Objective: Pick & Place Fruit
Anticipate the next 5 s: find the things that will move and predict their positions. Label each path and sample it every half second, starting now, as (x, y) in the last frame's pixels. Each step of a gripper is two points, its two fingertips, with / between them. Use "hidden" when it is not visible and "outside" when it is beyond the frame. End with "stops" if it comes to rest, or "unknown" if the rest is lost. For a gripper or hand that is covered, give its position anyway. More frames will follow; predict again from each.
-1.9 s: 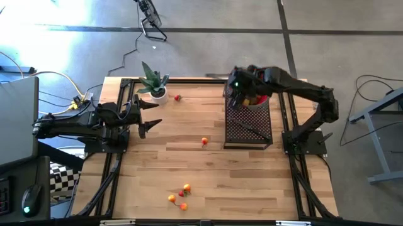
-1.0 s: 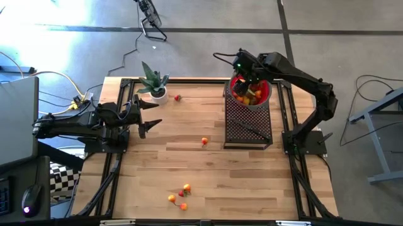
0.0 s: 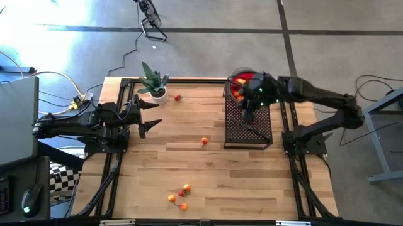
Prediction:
robot's left gripper: (160, 106)/(163, 120) (160, 106)/(163, 120) (160, 106)/(163, 120) (160, 106)/(163, 120) (160, 106)/(163, 120) (160, 106)/(163, 119) (161, 107)/(164, 119) (168, 106)/(171, 118) (174, 104)/(179, 115) (182, 111)/(189, 121) (190, 122)/(199, 132)
robot's right gripper: (237, 105)/(237, 104) (220, 127)/(220, 127) (222, 136)/(222, 136) (225, 143)/(225, 143) (223, 136)/(223, 136) (222, 130)/(222, 130) (227, 128)/(227, 128) (238, 124)/(238, 124) (242, 126)/(242, 126) (250, 123)/(250, 123) (250, 124)/(250, 123)

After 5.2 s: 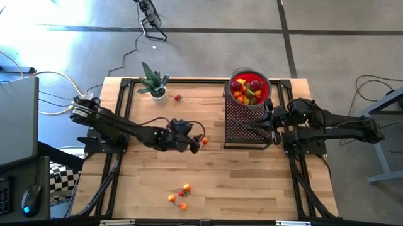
robot's left gripper: (193, 125)/(202, 134) (199, 131)/(209, 140) (198, 138)/(209, 146) (197, 140)/(208, 146) (198, 138)/(209, 145) (201, 138)/(211, 144) (205, 138)/(216, 145) (204, 138)/(215, 144) stops

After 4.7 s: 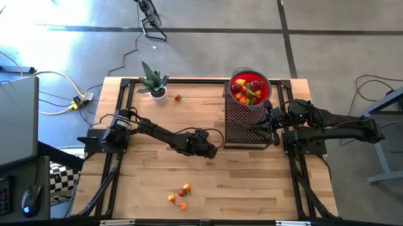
orange cherry: hidden hidden hidden hidden hidden hidden (215, 120) (225, 98) (235, 90) (241, 88) (243, 89)
robot's left gripper: (201, 138)/(212, 144) (201, 138)/(211, 143) (203, 139)/(209, 142) (203, 139)/(208, 142) (203, 140)/(208, 143) (203, 133)/(208, 136) (214, 116)/(219, 121) (227, 94)/(231, 99) (235, 87)/(239, 92) (247, 85)/(250, 91) (243, 83)/(247, 89)

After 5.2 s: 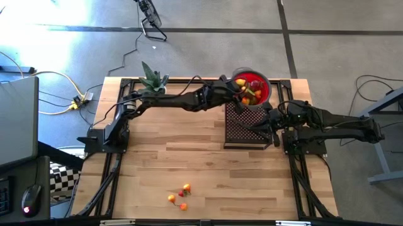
robot's left gripper: (244, 86)/(248, 91) (244, 86)/(248, 92) (244, 86)/(248, 93) (242, 80)/(248, 90) (234, 85)/(240, 95) (218, 96)/(223, 107) (190, 105)/(198, 113) (194, 117)/(202, 125) (197, 119)/(203, 129) (192, 111)/(197, 120) (193, 108)/(197, 117)

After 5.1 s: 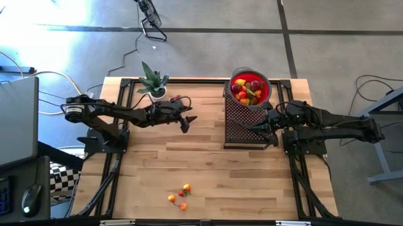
succulent in white pot: (156, 87) (156, 87) (156, 87) (156, 87) (156, 87) (156, 87) (156, 87) (156, 87) (153, 84) (149, 81) (146, 79)
robot's left gripper: (193, 109)/(197, 117) (193, 108)/(197, 115) (192, 109)/(197, 116) (192, 108)/(197, 114) (185, 102)/(192, 106) (180, 106)/(181, 106) (177, 110)/(177, 110) (173, 104)/(173, 104) (165, 97)/(165, 97) (159, 94)/(159, 94) (154, 91)/(154, 91)

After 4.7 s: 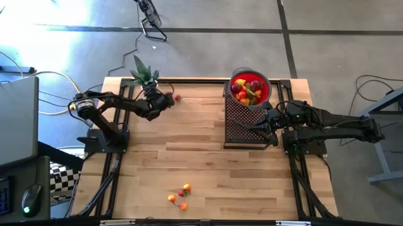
small black camera: hidden hidden hidden hidden (152, 220) (159, 218) (164, 214) (164, 213) stops
robot's left gripper: (157, 93)/(157, 93) (155, 92)/(155, 92) (172, 90)/(172, 90) (177, 90)/(177, 90) (182, 97)/(182, 97) (180, 98)/(180, 98) (182, 97)/(182, 97) (183, 90)/(183, 97) (183, 91)/(184, 100) (183, 91)/(184, 100) (181, 94)/(182, 103)

